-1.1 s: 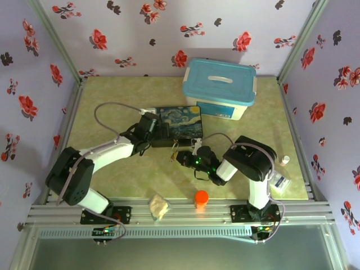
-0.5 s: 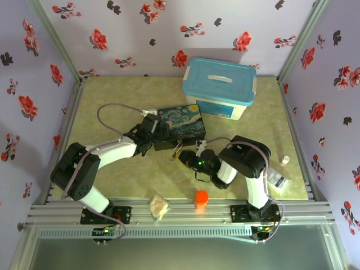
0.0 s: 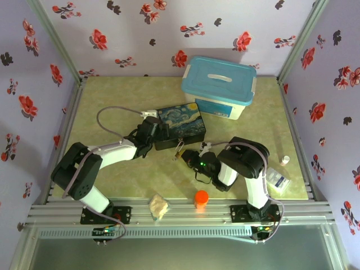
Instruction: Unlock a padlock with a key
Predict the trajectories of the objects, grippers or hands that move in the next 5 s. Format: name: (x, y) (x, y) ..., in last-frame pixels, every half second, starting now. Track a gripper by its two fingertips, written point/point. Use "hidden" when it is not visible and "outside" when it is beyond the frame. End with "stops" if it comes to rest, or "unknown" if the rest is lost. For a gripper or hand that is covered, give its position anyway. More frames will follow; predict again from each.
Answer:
brass padlock: (179, 150) (179, 150) (179, 148) (182, 144) (192, 141) (193, 146) (192, 150) (191, 151) (191, 151) hidden hidden
small metal key: (175, 159) (173, 158) (173, 153) (175, 147) (184, 146) (187, 151) (184, 153) stops
robot's left gripper: (148, 126)/(164, 125) (148, 126)/(164, 125) (147, 126)/(163, 125) (147, 126)/(162, 125) (147, 126)/(162, 125) (145, 126)/(162, 126) (141, 127)/(160, 128) (139, 129)/(158, 129) (143, 147)/(160, 147) (141, 153)/(159, 153) (142, 153)/(159, 152)
robot's right gripper: (181, 152)/(182, 152) (180, 152)/(180, 152) (176, 149)/(176, 149) (181, 145)/(181, 145) (192, 143)/(192, 143) (195, 148)/(195, 148) (197, 150)/(197, 150) (207, 155)/(209, 155) (192, 154)/(204, 156) (190, 153)/(203, 156) (189, 152)/(202, 155)

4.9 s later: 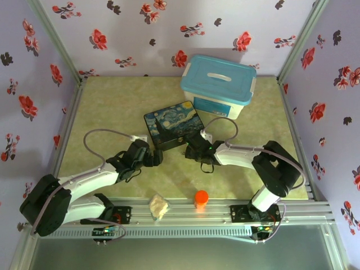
small metal key: (184, 154) hidden hidden hidden hidden hidden hidden (209, 164) stops
robot's left gripper: (142, 153)/(159, 152) (141, 153)/(159, 153) (141, 153)/(158, 153) (141, 154)/(159, 153) (142, 156)/(160, 155) (141, 149)/(159, 148) (135, 144)/(153, 143) (118, 138)/(138, 134) (90, 138)/(110, 133) (91, 131)/(110, 125) (92, 128)/(112, 123)
robot's right gripper: (189, 152)/(202, 155) (183, 147)/(197, 148) (185, 148)/(197, 149) (200, 157)/(212, 156) (199, 154)/(213, 154) (205, 154)/(216, 154) (210, 156)/(222, 156) (213, 147)/(231, 148) (248, 124)/(267, 132) (246, 129)/(264, 135) (243, 123)/(262, 127)

